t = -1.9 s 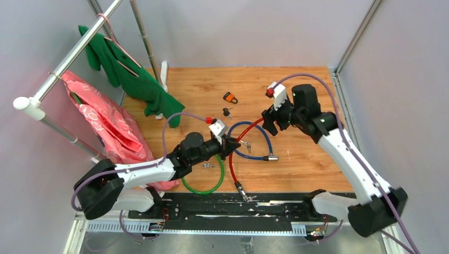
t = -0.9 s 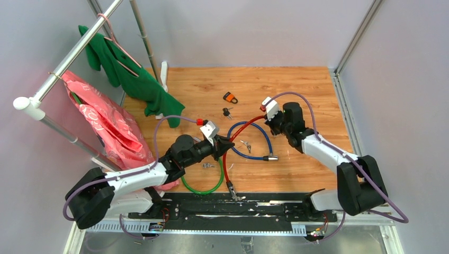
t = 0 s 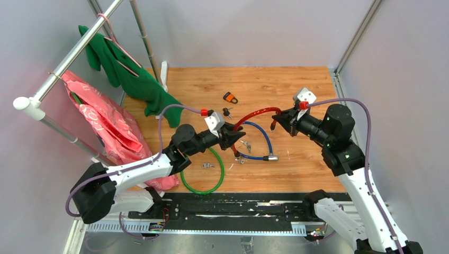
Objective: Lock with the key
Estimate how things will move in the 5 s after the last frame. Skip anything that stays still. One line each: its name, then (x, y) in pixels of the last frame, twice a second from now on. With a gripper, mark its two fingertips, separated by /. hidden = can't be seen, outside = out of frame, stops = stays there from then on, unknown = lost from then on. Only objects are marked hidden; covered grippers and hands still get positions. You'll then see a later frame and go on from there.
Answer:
red cable lock: (252, 128) (259, 134) (267, 140) (267, 137) (257, 130) (249, 129) (245, 127) (244, 126) (243, 123) (232, 120) (228, 125)
silver keys of the red lock: (240, 161) (249, 176) (259, 192) (253, 190) (245, 180) (238, 181) (234, 179) (235, 176) (232, 165) (225, 150) (217, 151)
robot's left gripper: (243, 127)/(246, 132) (230, 137)/(232, 156) (223, 142)/(222, 165) (234, 153)/(230, 176) (237, 153)/(236, 171) (237, 153)/(237, 172) (240, 160)/(239, 171) (240, 162)/(240, 173) (239, 155)/(239, 156) (217, 129)/(218, 129) (211, 129)/(212, 129)
robot's right gripper: (273, 114)/(274, 113) (268, 110)/(269, 109) (266, 99)/(267, 97) (266, 93)/(267, 92) (253, 86)/(254, 84) (246, 84)/(247, 83) (241, 83)/(242, 82) (238, 84)/(239, 83) (246, 85)/(247, 84) (246, 120)/(247, 119) (240, 144)/(244, 142)

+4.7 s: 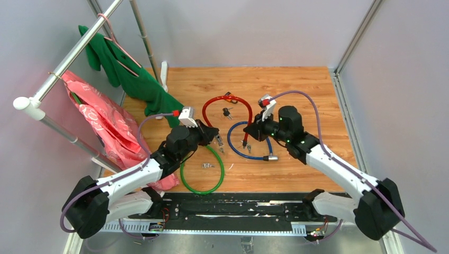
red cable lock: (227, 120) (229, 127) (240, 126) (239, 124) (240, 123) (241, 122) (241, 122) (241, 122) (242, 123) (244, 125) (245, 125)
silver keys of the red lock: (222, 149) (215, 152) (212, 154) (207, 156) (208, 155) (209, 155) (209, 155) hidden hidden hidden (226, 161)
robot's left gripper: (216, 128)/(217, 128) (209, 132)/(210, 132) (207, 134)/(208, 134) (208, 134)/(208, 134) (208, 135)/(208, 134) (207, 134)/(208, 134) (207, 133)/(208, 133) (207, 133)/(208, 133) (208, 133)/(209, 133) (215, 135)/(221, 140) (225, 142)/(225, 143)
robot's right gripper: (244, 129)/(245, 128) (240, 147)/(246, 145) (259, 134)/(273, 131) (258, 132)/(272, 126) (223, 151)/(233, 140) (214, 151)/(224, 140) (210, 150)/(220, 139) (204, 149)/(213, 141) (208, 145)/(209, 143) (219, 151)/(220, 149) (221, 155)/(222, 152)

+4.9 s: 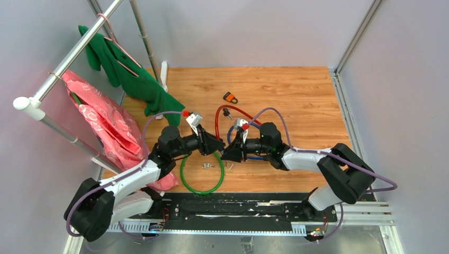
red cable lock: (245, 126) (244, 121) (244, 121) (244, 121) (243, 109) (232, 90) (227, 86) (227, 86) (229, 89) (228, 91) (221, 103)
silver keys of the red lock: (227, 162) (222, 159) (220, 160) (221, 160) (223, 151) (230, 131) (234, 127) (235, 127) (232, 127) (229, 129) (227, 140)
robot's left gripper: (223, 142)/(225, 143) (224, 141)/(224, 141) (223, 142)/(223, 142) (223, 143)/(224, 143) (223, 141)/(223, 141) (222, 108)/(222, 108) (226, 101)/(226, 101) (226, 101)/(226, 101) (224, 101)/(224, 101) (223, 104)/(223, 104) (220, 117)/(220, 117)
robot's right gripper: (221, 156)/(221, 153) (223, 150)/(226, 141) (252, 111)/(264, 103) (259, 118)/(269, 114) (267, 114)/(267, 113) (249, 89)/(250, 89) (237, 100)/(238, 99) (236, 99)/(236, 97) (238, 104)/(238, 103) (234, 110)/(235, 109) (228, 120)/(229, 120)

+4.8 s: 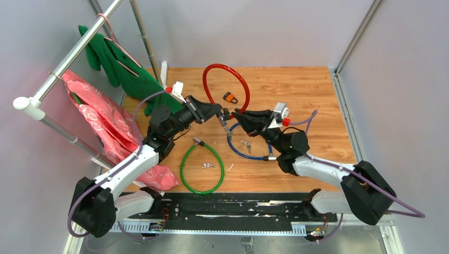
red cable lock: (226, 92) (216, 116) (217, 129) (214, 134) (213, 135) (212, 137) (211, 144) (210, 147) stops
silver keys of the red lock: (228, 131) (225, 151) (231, 164) (238, 162) (241, 161) stops
robot's left gripper: (221, 106)/(221, 106) (221, 132)/(221, 132) (226, 142)/(226, 141) (219, 142)/(226, 140) (213, 143)/(223, 141) (217, 147)/(225, 151) (215, 156)/(216, 168) (213, 159)/(211, 171) (210, 125)/(216, 139) (206, 133)/(212, 146) (210, 140)/(211, 141)
robot's right gripper: (232, 111)/(233, 111) (225, 134)/(226, 133) (226, 146)/(227, 145) stops

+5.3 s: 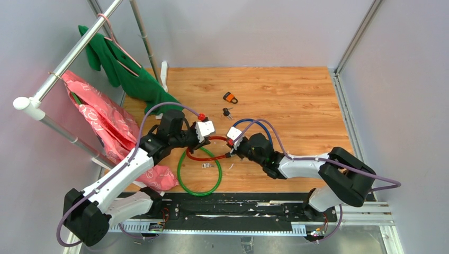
silver keys of the red lock: (242, 159) hidden hidden (244, 157) (244, 157) (244, 157) (243, 157) (242, 159) (241, 163) (239, 169) (239, 173)
green cable lock: (199, 168) (199, 168) (199, 168) (199, 168) (199, 168) (199, 168) (199, 168) (199, 168) (199, 168) (197, 172) (195, 176)
robot's right gripper: (228, 143)/(228, 142) (230, 159)/(237, 147) (231, 161)/(236, 147) (242, 146)/(250, 137) (250, 152)/(257, 150) (251, 158)/(258, 157) (250, 161)/(255, 161) (243, 157)/(247, 156) (241, 159)/(242, 159) (240, 165)/(240, 165) (237, 172)/(237, 171)

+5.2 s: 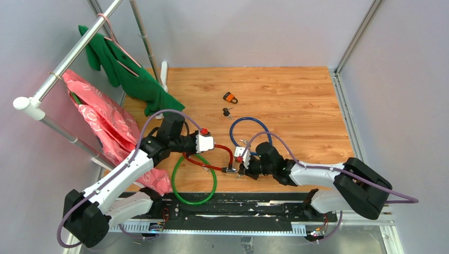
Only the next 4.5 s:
robot's left gripper: (209, 148)/(209, 148) (210, 148)/(210, 149) (210, 149)/(209, 150) (209, 152)/(209, 153) (209, 152)/(209, 153) (208, 151)/(208, 152) (201, 146)/(201, 147) (199, 146)/(199, 147) (203, 146)/(203, 146) (205, 151)/(205, 152)
robot's right gripper: (238, 171)/(238, 171) (238, 170)/(238, 169) (238, 172)/(238, 166) (239, 177)/(241, 161) (243, 177)/(245, 170) (241, 173)/(241, 173) (241, 178)/(241, 178) (242, 180)/(242, 180) (242, 177)/(242, 177) (243, 176)/(243, 176)

